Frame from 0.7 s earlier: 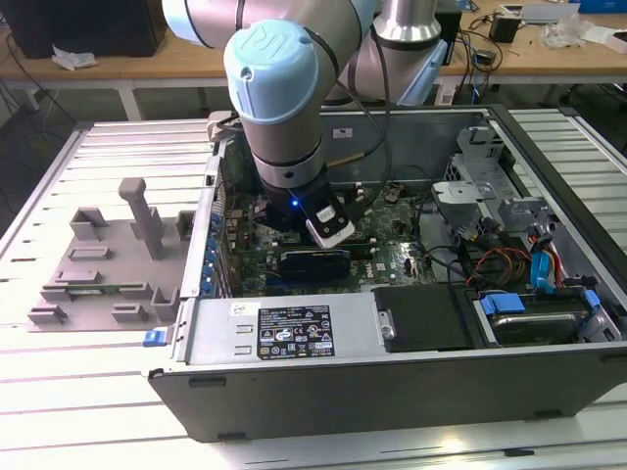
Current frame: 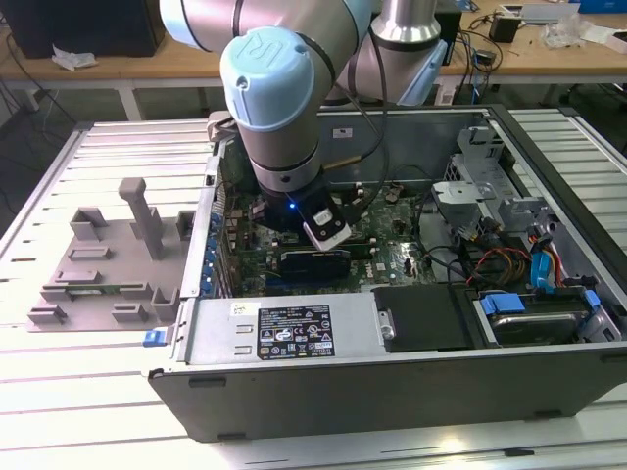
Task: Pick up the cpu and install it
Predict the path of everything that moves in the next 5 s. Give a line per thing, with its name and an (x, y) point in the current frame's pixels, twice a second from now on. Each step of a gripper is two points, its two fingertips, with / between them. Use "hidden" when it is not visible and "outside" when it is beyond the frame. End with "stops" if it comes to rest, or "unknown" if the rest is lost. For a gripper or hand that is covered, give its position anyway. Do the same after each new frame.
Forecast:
gripper: (304, 236)/(304, 236) (304, 237)/(303, 237) (303, 235)/(303, 235) (303, 235)/(303, 235) (303, 232)/(303, 232) (304, 224)/(303, 224) (305, 223)/(305, 223) (312, 226)/(312, 226) (323, 223)/(322, 223) (325, 219)/(325, 219) (328, 216)/(328, 216)

